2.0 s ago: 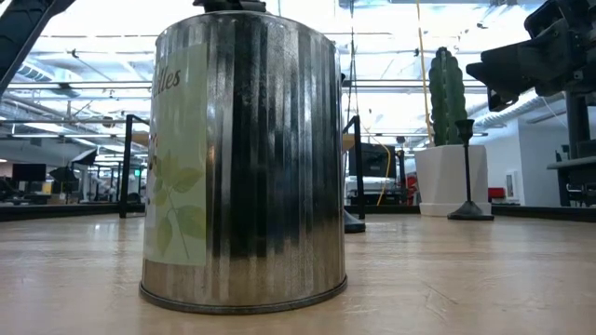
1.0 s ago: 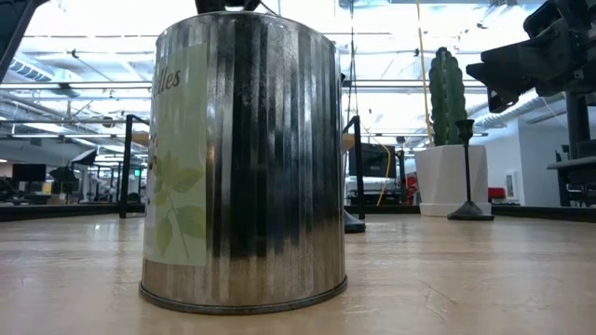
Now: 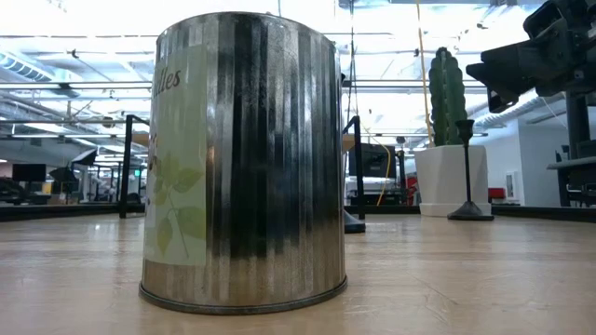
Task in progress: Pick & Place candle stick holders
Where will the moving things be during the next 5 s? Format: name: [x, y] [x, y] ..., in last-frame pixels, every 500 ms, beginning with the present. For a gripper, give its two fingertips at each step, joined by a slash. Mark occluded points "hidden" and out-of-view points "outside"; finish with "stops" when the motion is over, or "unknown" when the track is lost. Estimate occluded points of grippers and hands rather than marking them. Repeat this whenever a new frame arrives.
robot's left gripper: outside outside outside outside outside outside [239, 6]/outside [230, 83]/[244, 31] [231, 120]/[244, 73] [241, 122]/[255, 80] [238, 159]/[253, 127]

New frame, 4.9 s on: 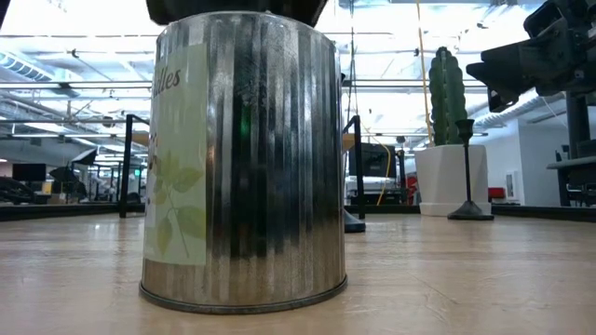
ribbed metal can with green label: [244, 163] [244, 163] [243, 164] [237, 153] [225, 115] [213, 69] [201, 23] [193, 65] [193, 92] [195, 102] [199, 108]
robot's left gripper: [234, 157]/[247, 124] [242, 160]/[256, 130] [244, 154]/[252, 139] [250, 147]/[250, 146] [240, 74]/[240, 74] outside [182, 26]/[182, 26] [176, 62]/[176, 62] [177, 84]/[177, 84] [180, 100]/[180, 100] [179, 103]/[179, 103]

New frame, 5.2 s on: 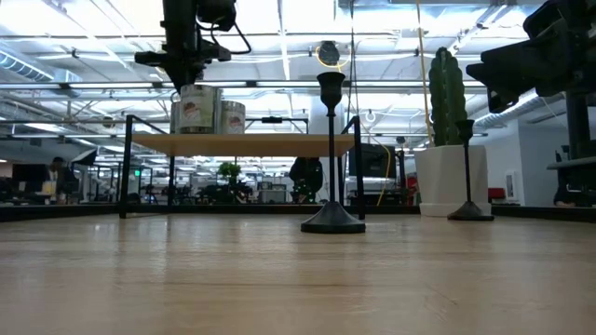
robot's left gripper: [184, 103]/[184, 103] [182, 103]/[183, 103] [181, 103]/[183, 103] [179, 103]/[185, 103] [180, 96]/[186, 95] [184, 57]/[190, 55] [193, 8]/[198, 3] outside outside outside outside
robot's right gripper: [479, 59]/[466, 71] [479, 60]/[466, 71] [479, 60]/[466, 71] [479, 60]/[466, 71] [479, 60]/[466, 71] [479, 60]/[466, 71] [479, 59]/[466, 71] [478, 58]/[466, 71] [478, 55]/[467, 72] [480, 22]/[468, 42] [479, 22]/[467, 42]

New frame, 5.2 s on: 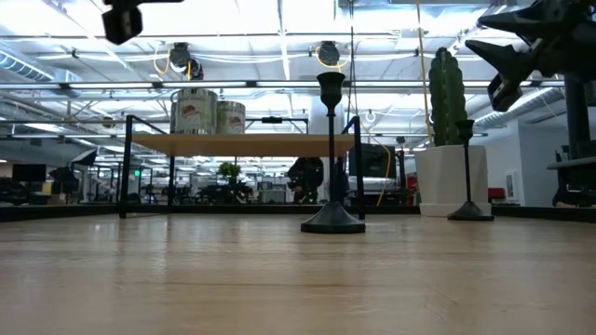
robot's left gripper: [185, 1]/outside [148, 25]/[146, 14] [133, 53]/[131, 42] [133, 56]/[130, 46] [127, 60]/[123, 49] [128, 59]/[124, 48] [137, 65]/[135, 56] stops
robot's right gripper: [475, 26]/[464, 45] [460, 9]/[451, 29] [437, 11]/[434, 26] [444, 39]/[445, 47] [465, 70]/[473, 82] [480, 82]/[493, 93] [476, 83]/[495, 93] [454, 96]/[474, 105] [455, 108]/[477, 114] [458, 119]/[480, 126] [459, 126]/[481, 132]

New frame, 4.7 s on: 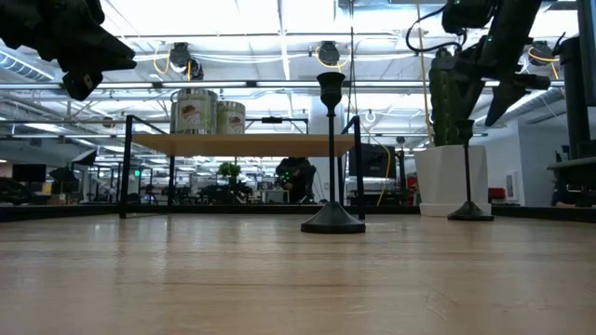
black candlestick holder: [468, 170] [468, 170] [468, 170] [458, 166] [441, 142] [406, 87] [366, 53] [340, 70] [335, 90] [336, 97] [333, 106]
robot's right gripper: [461, 122]/[484, 128] [460, 129]/[479, 133] [458, 132]/[467, 134] [458, 131]/[458, 131] [440, 104]/[440, 104] [416, 49]/[416, 49] outside [353, 32]/[353, 32] [351, 64]/[351, 64] [353, 66]/[353, 66] [346, 76]/[346, 76]

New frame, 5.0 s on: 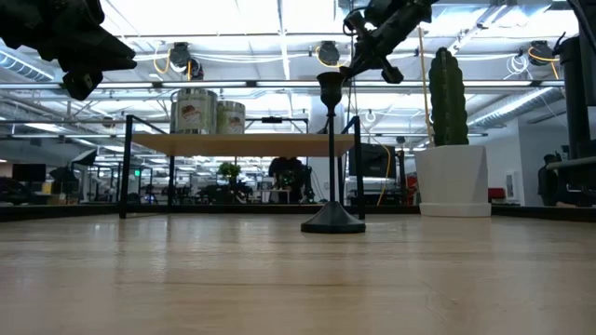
black candlestick holder: [333, 106] [333, 106] [332, 106] [328, 107] [323, 109] stops
robot's left gripper: [138, 66]/[136, 57] [138, 66]/[136, 57] [138, 65]/[136, 57] [138, 65]/[136, 57] [138, 65]/[136, 57] [138, 65]/[136, 57] [145, 39]/[143, 28] [171, 26]/[167, 14] [226, 21]/[224, 9] [289, 50]/[291, 38] [303, 94]/[307, 82]
robot's right gripper: [346, 76]/[346, 76] [348, 78]/[348, 78] [345, 77]/[347, 78] [343, 75]/[345, 77] [338, 69]/[340, 73] [339, 60]/[342, 65] [401, 11]/[402, 12] [443, 0]/[443, 0] [454, 13]/[454, 13] [464, 2]/[464, 2] outside

